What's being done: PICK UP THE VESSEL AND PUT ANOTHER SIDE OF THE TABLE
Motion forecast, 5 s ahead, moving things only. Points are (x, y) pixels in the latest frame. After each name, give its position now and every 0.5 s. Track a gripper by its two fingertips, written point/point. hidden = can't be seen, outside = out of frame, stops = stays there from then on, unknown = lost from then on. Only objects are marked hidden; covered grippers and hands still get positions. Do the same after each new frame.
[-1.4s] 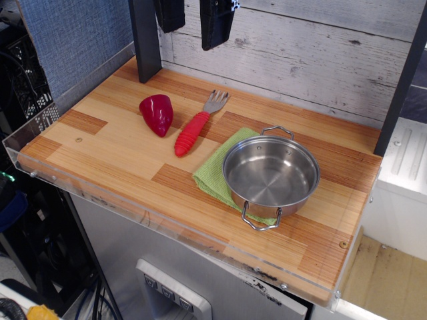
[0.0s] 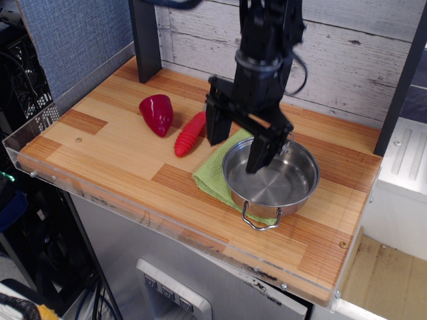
steel pot with two handles: (271, 177) (268, 178) (268, 183) (271, 195) (260, 167) (185, 134) (101, 129) (72, 123) (87, 132) (115, 142) (121, 144)
green folded cloth: (253, 174) (252, 175) (253, 178) (256, 184) stops
dark red toy pepper: (157, 114) (157, 114) (157, 114) (157, 114) (157, 114) (157, 114) (157, 114) (157, 114) (157, 114) (167, 115) (170, 115)
black robot gripper: (216, 142)/(256, 171) (214, 154)/(238, 174) (217, 163)/(230, 175) (227, 166)/(236, 172) (214, 138)/(222, 143) (138, 110)/(147, 115) (59, 107)/(67, 111) (33, 105)/(41, 108) (47, 118)/(55, 121) (68, 135)/(85, 139) (62, 88)/(96, 99)

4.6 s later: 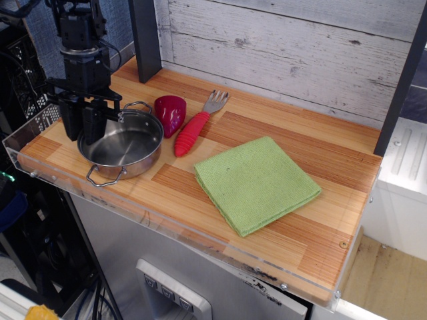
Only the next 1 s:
black robot gripper: (73, 139)/(91, 143) (59, 75)/(98, 88) (87, 41)/(128, 56)

